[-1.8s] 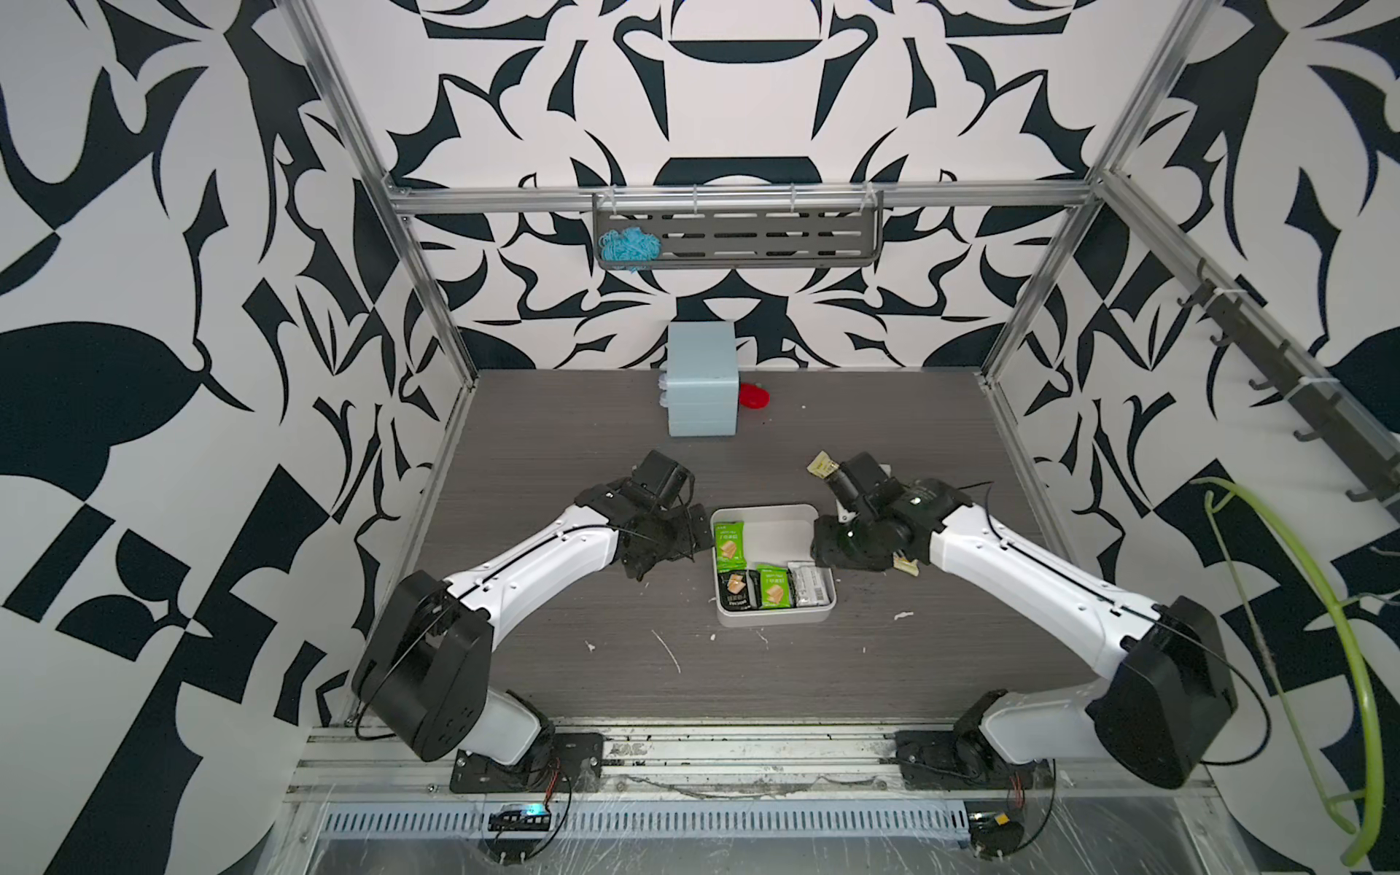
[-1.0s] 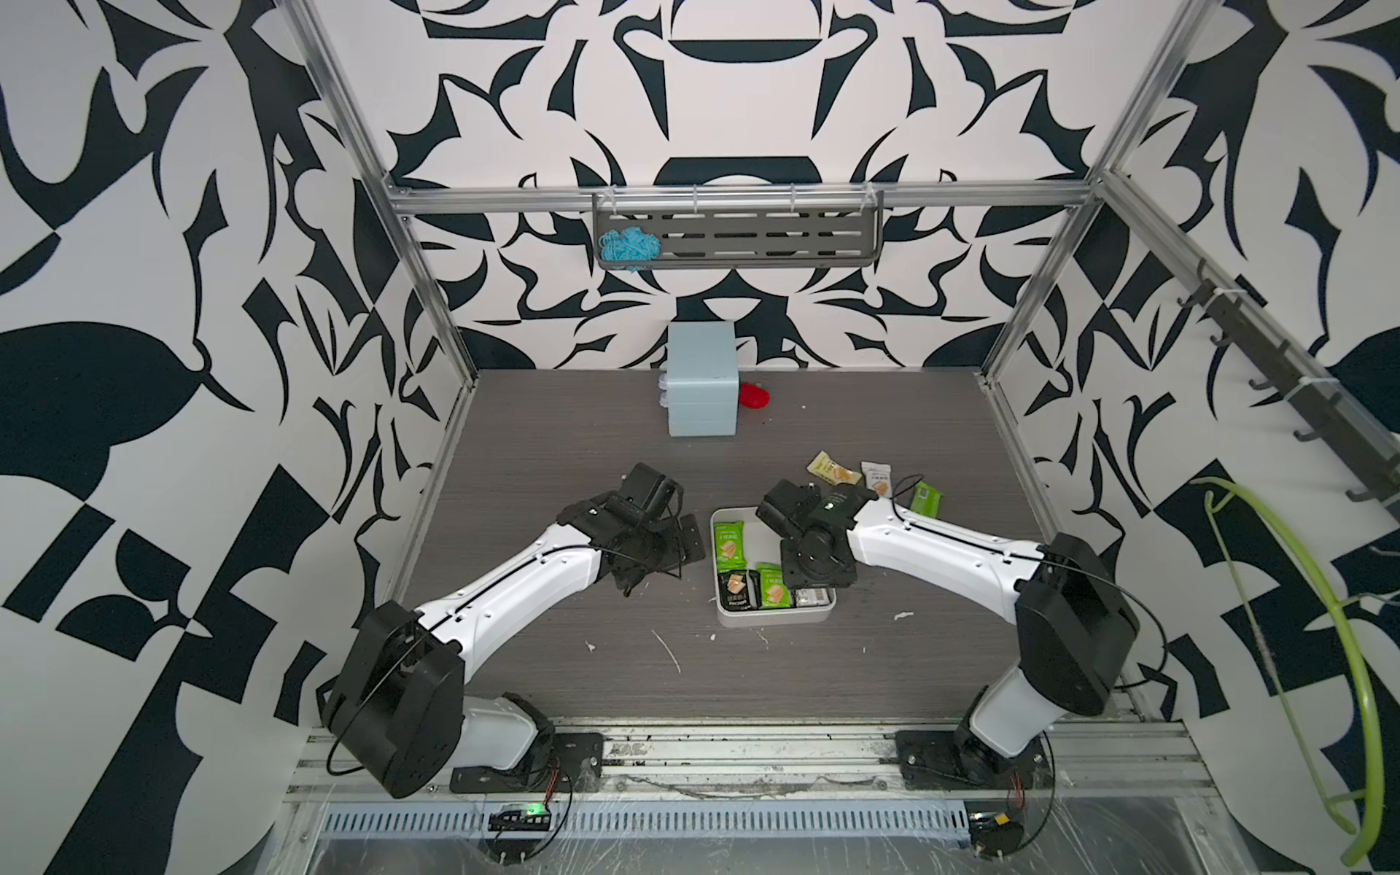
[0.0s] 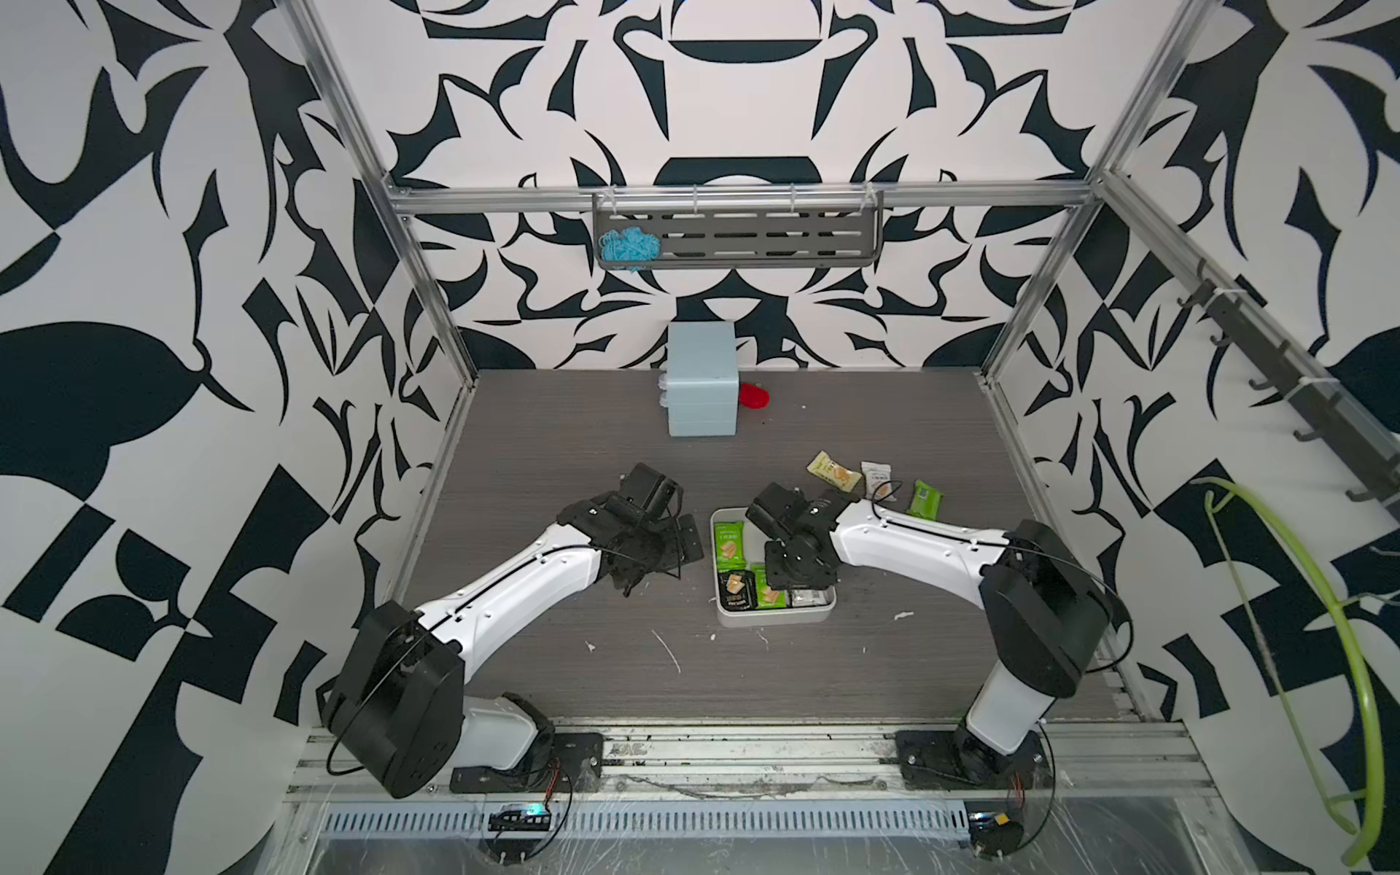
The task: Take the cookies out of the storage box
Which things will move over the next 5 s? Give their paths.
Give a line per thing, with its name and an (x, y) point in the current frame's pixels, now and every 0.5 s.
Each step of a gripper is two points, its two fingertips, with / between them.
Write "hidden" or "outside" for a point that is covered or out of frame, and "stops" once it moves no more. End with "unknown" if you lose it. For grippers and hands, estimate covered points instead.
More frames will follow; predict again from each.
white cookie packet: (807, 582) (806, 584) (805, 586) (805, 586) (803, 579) (834, 579) (886, 598) stops
robot's right gripper: (778, 579)/(802, 579) (789, 579)/(823, 577) (784, 581)/(818, 580) (787, 579)/(814, 579) (789, 568)/(812, 569) (809, 542)/(832, 545) (883, 592)/(906, 596) (874, 597)/(897, 601) (855, 569)/(889, 576) (781, 563)/(813, 564) (783, 571)/(816, 571)

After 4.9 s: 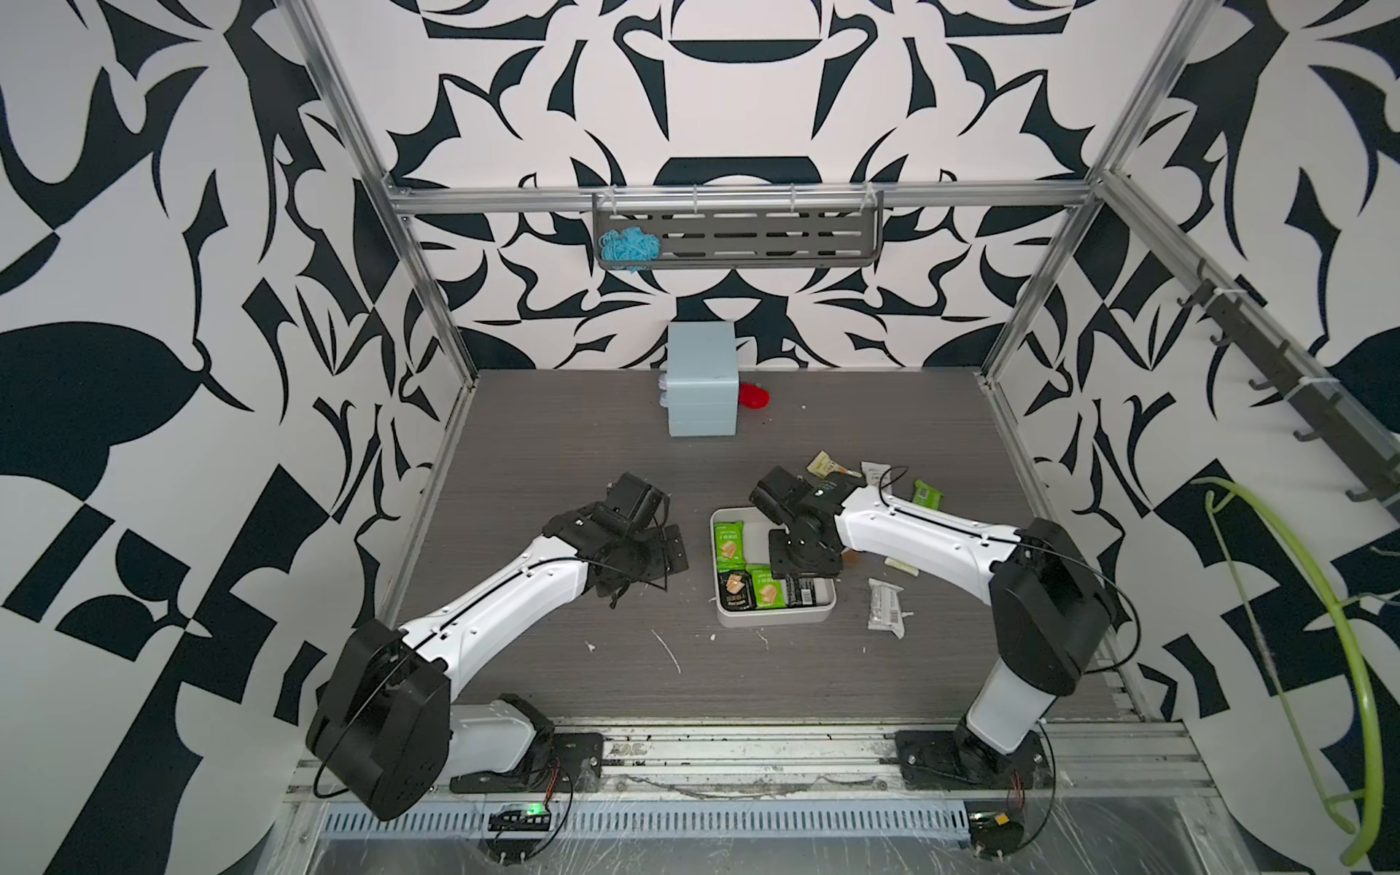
small black cookie packet: (801, 584) (801, 584) (801, 584) (801, 584) (802, 579) (795, 555) (789, 497) (781, 472) (781, 468) (781, 468) hidden
robot's left gripper: (627, 575)/(682, 557) (624, 575)/(678, 556) (627, 569)/(681, 552) (626, 570)/(680, 553) (624, 570)/(679, 553) (628, 563)/(683, 546) (638, 527)/(691, 507) (638, 542)/(692, 523) (644, 549)/(696, 532) (733, 528)/(784, 524) (740, 539)/(784, 534)
robot's right gripper: (780, 570)/(811, 569) (783, 579)/(818, 578) (784, 581)/(820, 581) (784, 580)/(812, 580) (790, 569)/(813, 568) (781, 539)/(805, 538) (778, 478)/(800, 479) (770, 461)/(790, 463) (766, 461)/(794, 463) (808, 466)/(840, 469) (849, 524)/(882, 529)

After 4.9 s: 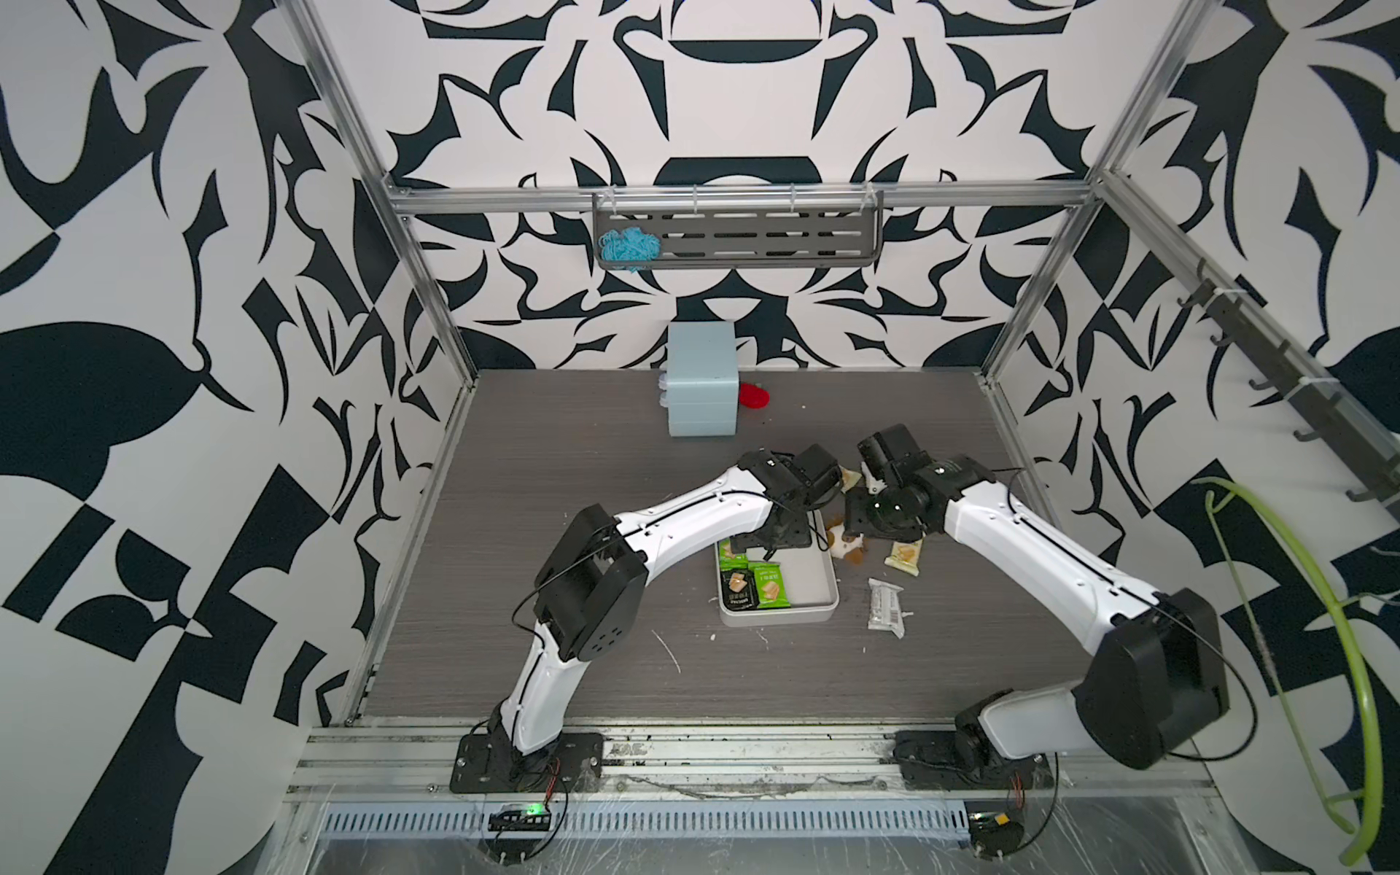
green cookie packet: (731, 545) (731, 545) (731, 545) (731, 545) (731, 546) (732, 547) (733, 549) (733, 549) (733, 549) (726, 543) (707, 525)
robot's left gripper: (745, 540)/(789, 536) (735, 544)/(778, 538) (724, 555)/(767, 551) (742, 547)/(786, 542) (721, 549)/(765, 544) (724, 545)/(767, 539) (721, 544)/(763, 537) (729, 542)/(760, 537) (731, 543)/(757, 539) (736, 541)/(761, 537) (715, 521)/(743, 517)

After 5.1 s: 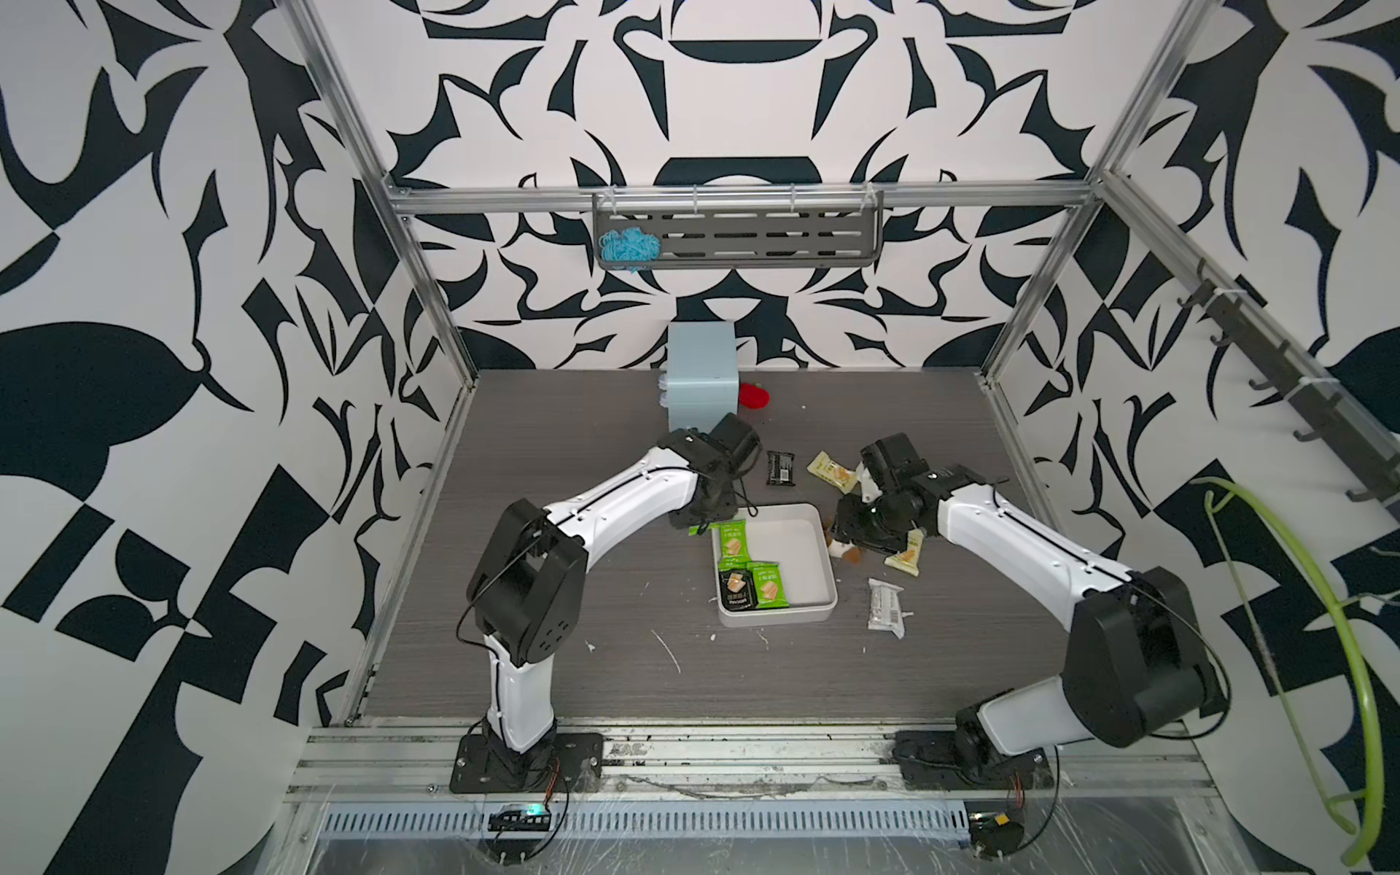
green cookie packet: (702, 521) (657, 507) stops
robot's left gripper: (689, 516)/(716, 510) (646, 503)/(671, 498) (649, 507)/(677, 501) (657, 501)/(695, 494) (752, 525)/(794, 525) (735, 542)/(776, 538) (719, 544)/(758, 538) (719, 548)/(758, 542) (727, 546)/(766, 540) (734, 543)/(764, 538) (738, 542)/(762, 539)
robot's right gripper: (831, 533)/(856, 540) (830, 519)/(854, 529) (840, 518)/(865, 529) (842, 522)/(869, 530) (845, 522)/(874, 529) (858, 537)/(886, 544) stops

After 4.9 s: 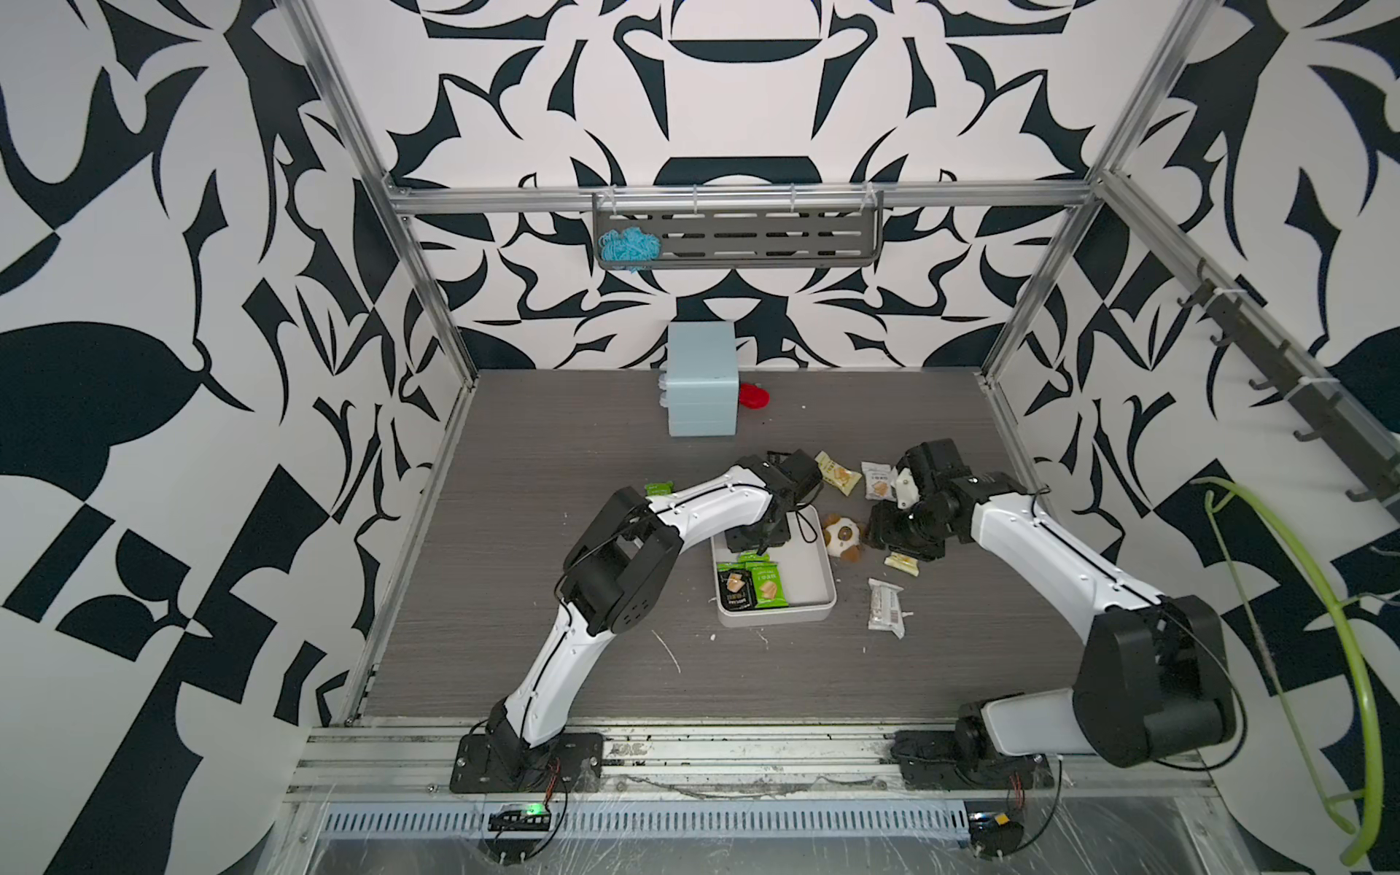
green cookie packet: (744, 549) (761, 536) (739, 533) (688, 555) (669, 564) (672, 558) (672, 558) hidden hidden hidden hidden
robot's left gripper: (738, 542)/(762, 539) (748, 528)/(772, 524) (721, 518)/(747, 512) (653, 554)/(679, 548) (657, 560)/(683, 557) (654, 550)/(694, 543) (734, 545)/(777, 538) (750, 587)/(791, 577) (746, 591)/(785, 582) (754, 588)/(789, 582) (758, 586)/(783, 581)
robot's right gripper: (863, 539)/(891, 547) (867, 533)/(895, 542) (849, 534)/(874, 546) (819, 532)/(843, 543) (826, 530)/(851, 540) (831, 533)/(857, 542) (837, 543)/(866, 551) (847, 555)/(876, 563) stops

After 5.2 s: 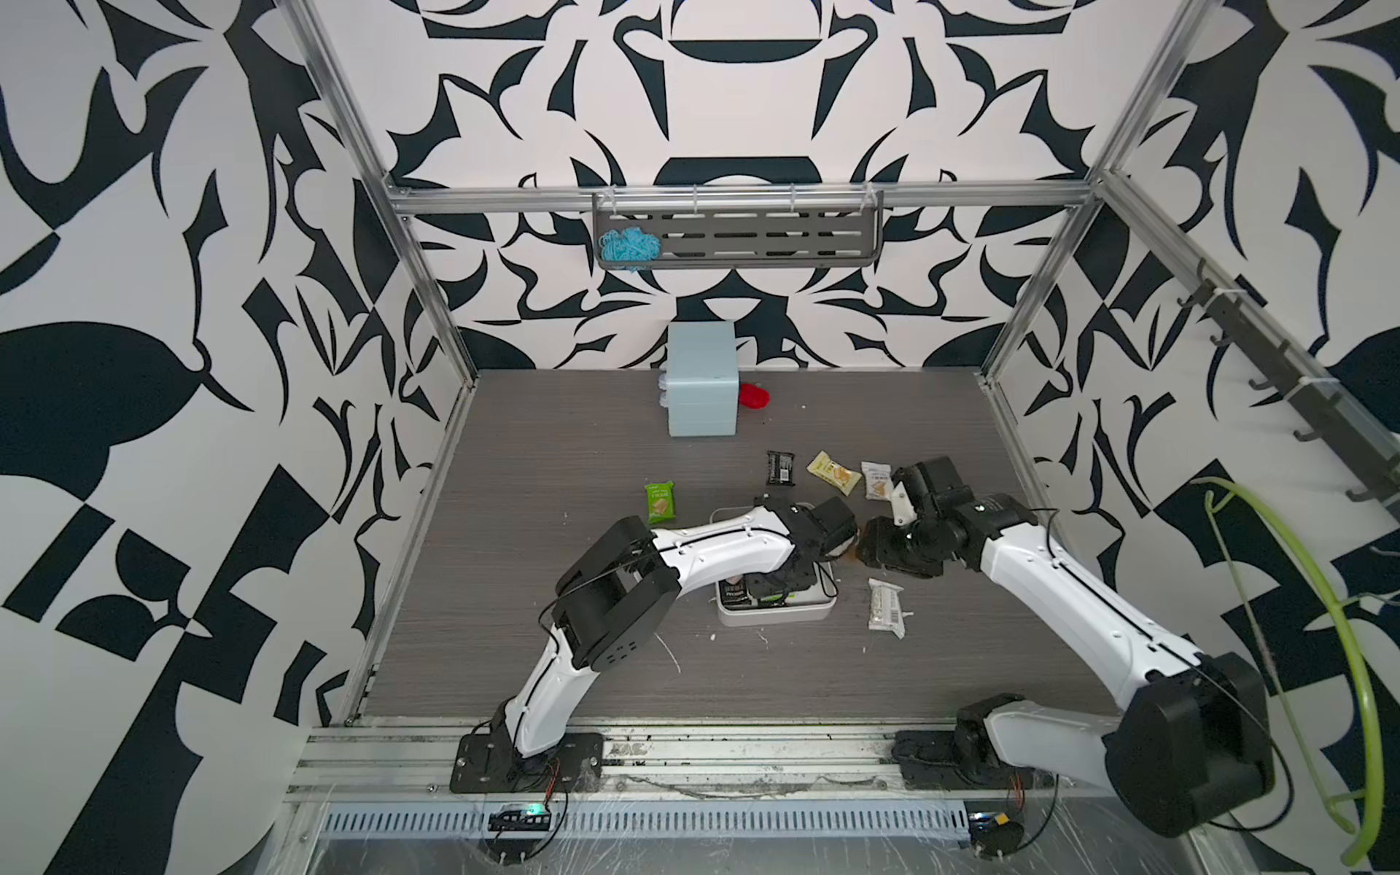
green cookie packet: (768, 584) (713, 549) (657, 524) (624, 516) stops
robot's left gripper: (760, 583)/(785, 578) (730, 531)/(755, 525) (633, 531)/(657, 522) (617, 520)/(640, 512) (612, 515)/(643, 506) (664, 510)/(700, 499) (752, 564)/(792, 557) (764, 590)/(804, 583) (748, 588)/(786, 580) stops
robot's right gripper: (857, 553)/(885, 560) (839, 539)/(867, 547) (799, 522)/(825, 530) (797, 518)/(824, 526) (804, 517)/(831, 525) (813, 532)/(841, 539) (834, 547)/(864, 555) (850, 553)/(880, 562) stops

